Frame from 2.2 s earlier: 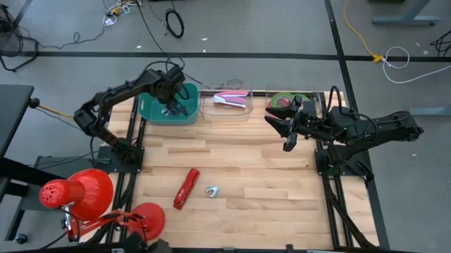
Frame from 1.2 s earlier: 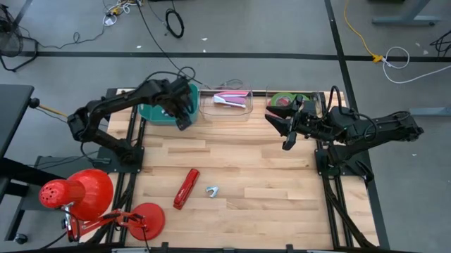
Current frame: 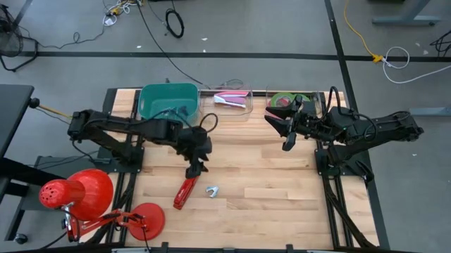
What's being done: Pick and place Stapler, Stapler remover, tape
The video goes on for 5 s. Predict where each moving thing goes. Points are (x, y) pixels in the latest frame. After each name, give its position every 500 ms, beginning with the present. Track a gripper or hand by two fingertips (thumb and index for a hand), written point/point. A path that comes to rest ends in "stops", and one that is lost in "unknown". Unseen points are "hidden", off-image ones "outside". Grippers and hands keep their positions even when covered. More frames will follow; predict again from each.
robot's left gripper: (208, 161)/(207, 171) (209, 169)/(210, 180) (210, 171)/(212, 182) (209, 178)/(211, 188) (207, 181)/(209, 191) (206, 185)/(208, 192) (207, 186)/(208, 189) (209, 185)/(210, 189) stops
robot's right gripper: (264, 116)/(266, 109) (263, 121)/(265, 113) (263, 122)/(264, 114) (263, 124)/(264, 117) stops

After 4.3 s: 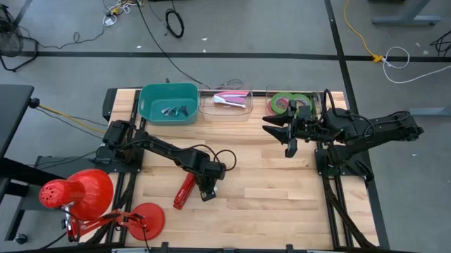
small silver and light blue staple remover: (212, 191) (212, 190) (213, 188) (212, 172) (200, 148) (189, 129) (180, 111) (177, 103) (173, 94) (177, 92) (178, 99)
robot's left gripper: (208, 187)/(208, 189) (208, 188)/(208, 188) (210, 186)/(210, 186) (211, 167)/(211, 167) (195, 145)/(195, 145) (184, 124)/(184, 124) (176, 108)/(176, 108) (165, 98)/(165, 98) (167, 90)/(167, 90) (173, 88)/(173, 88) (174, 91)/(174, 91)
robot's right gripper: (262, 126)/(263, 119) (262, 126)/(263, 119) (262, 126)/(263, 119) (262, 126)/(263, 119) (262, 126)/(263, 118) (262, 124)/(263, 116) (262, 122)/(264, 114) (262, 119)/(265, 112) stops

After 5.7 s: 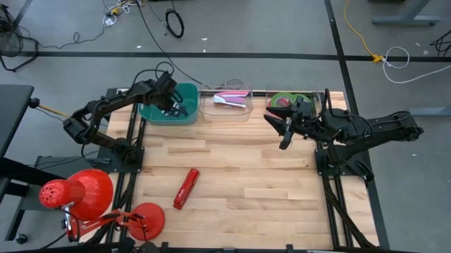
small silver and light blue staple remover: (177, 109) (176, 108) (174, 109) (169, 116) hidden hidden hidden (169, 116) stops
robot's left gripper: (171, 107)/(171, 107) (168, 96)/(168, 97) (166, 95)/(168, 96) (167, 94)/(174, 98) (180, 101)/(185, 107) (189, 118)/(191, 126) (191, 147)/(191, 155) (187, 164)/(187, 172) (185, 174)/(187, 181) (184, 182)/(190, 188) (182, 181)/(192, 188)

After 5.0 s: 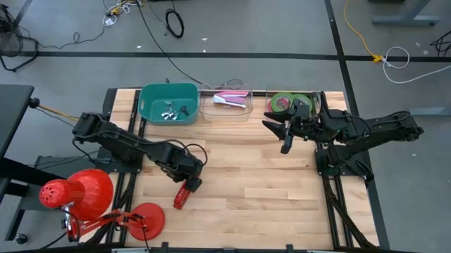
red stapler: (187, 188) (187, 188) (187, 188) (185, 188) (190, 183) (208, 165) (217, 134) (216, 111) (219, 90) (222, 82) (226, 93)
robot's left gripper: (182, 181)/(192, 188) (181, 184)/(191, 191) (182, 185)/(189, 191) (183, 186)/(188, 190) (187, 180)/(191, 186) (205, 163)/(209, 168) (214, 133)/(218, 139) (214, 111)/(218, 115) (218, 89)/(222, 94) (221, 80)/(224, 85) (225, 91)/(226, 97)
robot's right gripper: (262, 121)/(264, 114) (262, 122)/(264, 115) (262, 122)/(264, 115) (262, 122)/(264, 115) (262, 122)/(264, 115) (262, 122)/(264, 115) (271, 117)/(273, 110) (272, 117)/(274, 109) (274, 111)/(277, 104) (275, 108)/(278, 101) (278, 101)/(283, 96)

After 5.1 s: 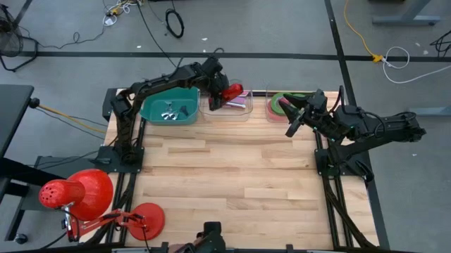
red stapler: (226, 96) (225, 104) (225, 107) (226, 111) stops
human hand: (192, 251)/(200, 240) (195, 251)/(201, 242) (200, 251)/(204, 240) (206, 250)/(204, 237) outside outside outside outside outside outside outside
robot's left gripper: (225, 94)/(226, 100) (225, 103)/(224, 109) (223, 106)/(223, 112) (224, 105)/(224, 115) (224, 104)/(225, 114) (226, 106)/(227, 110) (229, 111)/(229, 111) (231, 115)/(231, 115) (232, 120)/(232, 120) (228, 137)/(228, 137) (214, 148)/(214, 148)
robot's right gripper: (279, 101)/(283, 95) (279, 99)/(284, 93) (278, 100)/(283, 94) (277, 101)/(281, 95) (276, 103)/(280, 97) (272, 112)/(276, 105) stops

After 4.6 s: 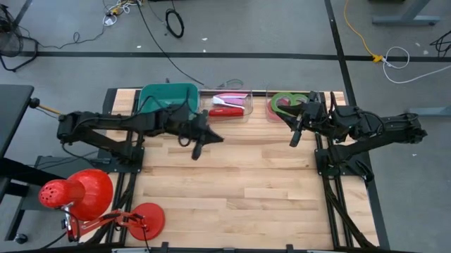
robot's left gripper: (224, 140)/(224, 140) (212, 150)/(212, 150) (192, 152)/(192, 152) (183, 154)/(183, 154) (180, 157)/(180, 157) (178, 157)/(178, 157) (176, 153)/(176, 153) stops

